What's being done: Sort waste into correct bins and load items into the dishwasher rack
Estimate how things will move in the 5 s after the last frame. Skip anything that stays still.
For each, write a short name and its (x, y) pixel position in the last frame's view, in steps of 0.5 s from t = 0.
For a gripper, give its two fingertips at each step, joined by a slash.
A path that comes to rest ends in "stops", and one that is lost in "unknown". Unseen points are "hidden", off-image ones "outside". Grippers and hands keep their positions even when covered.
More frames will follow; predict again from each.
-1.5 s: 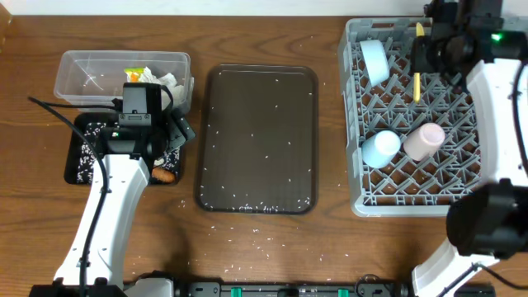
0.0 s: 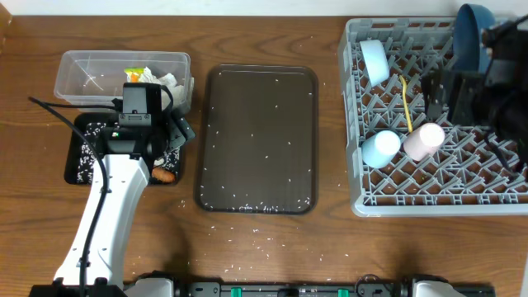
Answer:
left gripper: (170, 149)/(192, 136) (170, 149)/(192, 136) (170, 149)/(192, 136) (170, 149)/(192, 136) (170, 149)/(192, 136) (168, 148)/(191, 135) (146, 142)/(182, 132) (126, 143)/(180, 141) (146, 160)/(193, 164) (151, 165)/(196, 171) (151, 165)/(196, 171)
right gripper: (430, 117)/(426, 79) (430, 135)/(434, 97) (400, 159)/(436, 142) (385, 168)/(434, 160) (380, 172)/(431, 167) stops

